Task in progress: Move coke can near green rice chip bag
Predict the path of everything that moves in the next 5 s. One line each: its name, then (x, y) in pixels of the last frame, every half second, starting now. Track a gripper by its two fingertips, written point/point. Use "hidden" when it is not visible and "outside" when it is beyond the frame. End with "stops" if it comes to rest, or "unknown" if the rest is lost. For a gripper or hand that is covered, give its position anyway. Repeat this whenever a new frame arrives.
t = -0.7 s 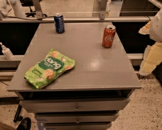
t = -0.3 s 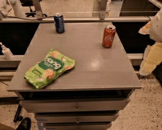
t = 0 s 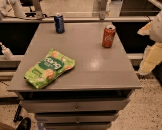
red coke can: (109, 37) (109, 37) (109, 37) (109, 37) (109, 37) (109, 37) (109, 37) (107, 37) (104, 37) (94, 38) (87, 44)
robot gripper with yellow fingers: (140, 73)/(138, 32) (133, 68)/(135, 33) (125, 61)/(132, 32) (118, 54)/(129, 30) (111, 47)/(125, 28) (106, 43)/(117, 29) (104, 40)/(111, 31) (102, 39)/(107, 33) (99, 39)/(104, 33) (89, 41)/(94, 34) (82, 48)/(87, 39)

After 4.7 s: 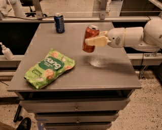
red coke can: (91, 39) (85, 47) (80, 55) (76, 62) (75, 66) stops
robot gripper with yellow fingers: (86, 42)/(90, 35) (81, 51)/(85, 42) (76, 61)/(80, 49) (72, 69)/(76, 55) (72, 73)/(76, 58) (72, 74)/(76, 59) (72, 75)/(76, 60) (75, 82)/(78, 55) (84, 79)/(86, 49) (97, 72)/(97, 42) (108, 60)/(106, 33)

